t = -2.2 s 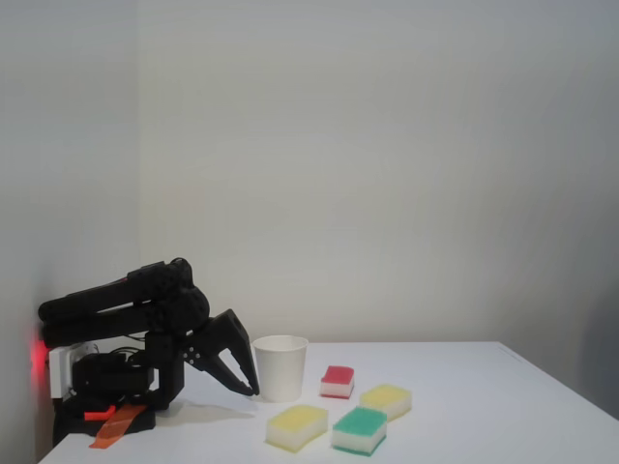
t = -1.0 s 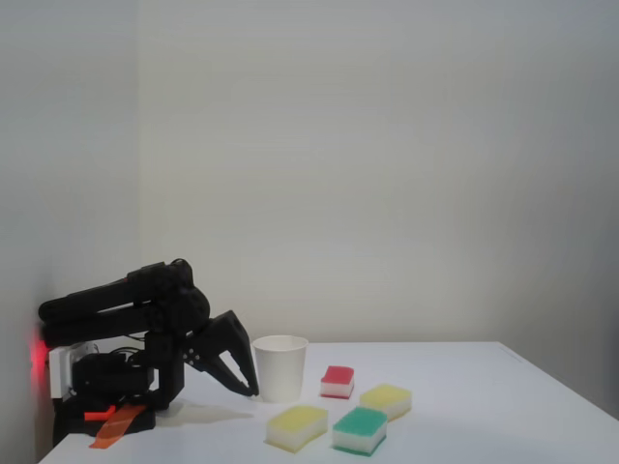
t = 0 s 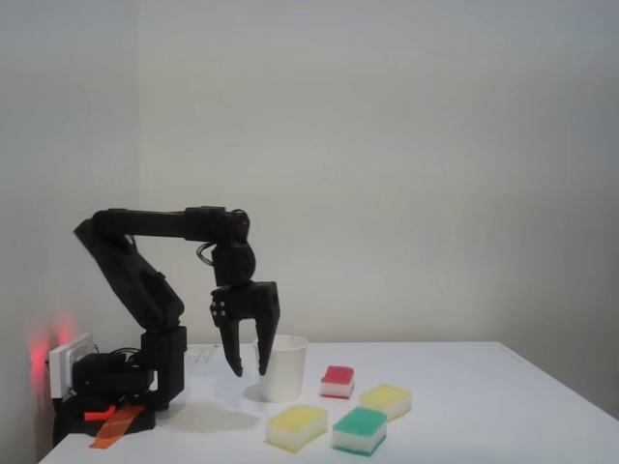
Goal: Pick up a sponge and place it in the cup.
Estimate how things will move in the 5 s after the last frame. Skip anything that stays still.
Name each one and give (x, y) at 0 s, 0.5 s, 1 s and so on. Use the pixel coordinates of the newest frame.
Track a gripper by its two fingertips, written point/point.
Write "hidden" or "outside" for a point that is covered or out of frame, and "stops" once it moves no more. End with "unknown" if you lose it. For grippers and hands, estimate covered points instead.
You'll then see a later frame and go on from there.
yellow sponge: (297, 427) (297, 427) (297, 427) (297, 427) (302, 429) (321, 404) (323, 347) (302, 317) (292, 317) (289, 326) (283, 329)
green sponge: (359, 431) (359, 431) (359, 431) (359, 431) (360, 431) (370, 433) (375, 434) stops
black robot gripper: (239, 375)/(262, 374) (256, 386)/(299, 387) (265, 401)/(320, 404) (268, 415)/(322, 421) (285, 420)/(327, 432) (310, 394)/(336, 405) (313, 337)/(336, 342) (293, 309)/(315, 311) (282, 308)/(302, 309) (278, 316)/(298, 315) (272, 319)/(292, 318)

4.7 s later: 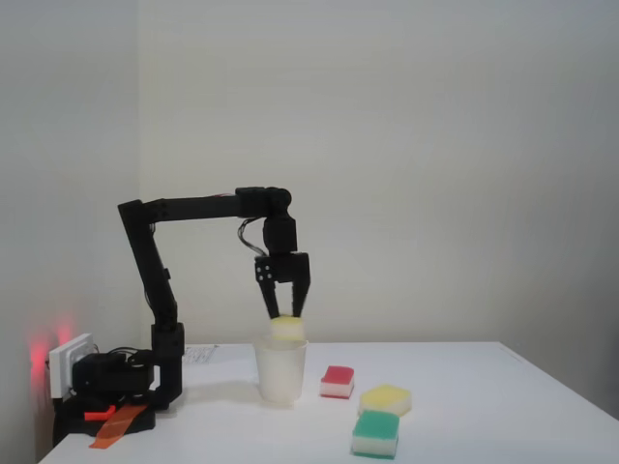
yellow sponge: (287, 331) (280, 329) (279, 356) stops
black robot gripper: (276, 320)/(296, 319) (270, 318)/(290, 317) (242, 334)/(293, 331) (253, 320)/(295, 313) (253, 323)/(260, 325) (236, 372)/(242, 373) (245, 384)/(251, 385) (251, 394)/(258, 393) stops

